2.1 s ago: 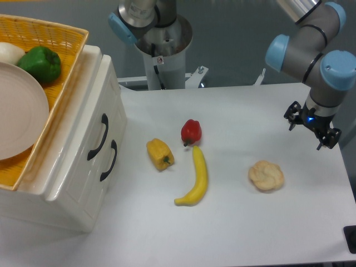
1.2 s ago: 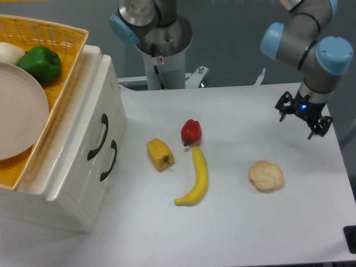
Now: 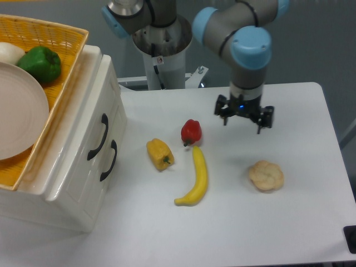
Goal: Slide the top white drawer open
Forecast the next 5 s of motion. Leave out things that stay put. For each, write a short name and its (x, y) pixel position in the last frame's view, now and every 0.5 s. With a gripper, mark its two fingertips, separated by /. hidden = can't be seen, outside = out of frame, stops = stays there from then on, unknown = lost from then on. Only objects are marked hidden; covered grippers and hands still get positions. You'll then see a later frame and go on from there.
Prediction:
top white drawer: (46, 129) (46, 129) (46, 129) (46, 129) (46, 129) (46, 129) (46, 129) (47, 128) (49, 128) (51, 127) (54, 127)
gripper: (257, 131)/(226, 123) (219, 141)/(187, 135) (184, 138)/(152, 131) (157, 141)/(125, 134) (148, 137)/(115, 130) (141, 142)/(108, 134) (135, 144)/(102, 135) (132, 146)/(100, 137) (132, 148)/(100, 139) (139, 148)/(108, 138) (143, 149)/(112, 138)

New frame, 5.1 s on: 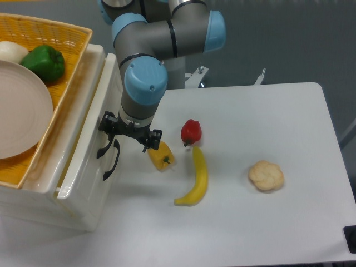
top white drawer: (55, 127) (56, 129) (62, 131) (72, 133) (81, 134) (92, 135) (102, 136) (111, 136) stops
gripper: (143, 149)/(112, 138) (145, 150)/(113, 139) (151, 153)/(119, 143) (162, 153)/(130, 143) (171, 154)/(139, 144) (182, 155)/(150, 145) (196, 153)/(164, 144) (202, 155)/(169, 147) (201, 158)/(169, 149) (200, 159)/(168, 150) (199, 160)/(168, 151)

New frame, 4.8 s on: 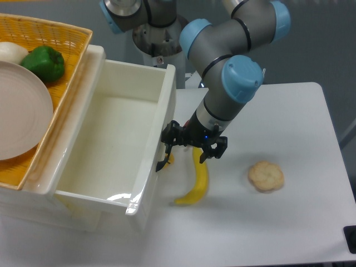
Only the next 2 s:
gripper: (199, 160)/(168, 151) (198, 160)/(167, 150) (215, 163)/(181, 153) (265, 157)/(230, 148) (293, 157)/(263, 142)

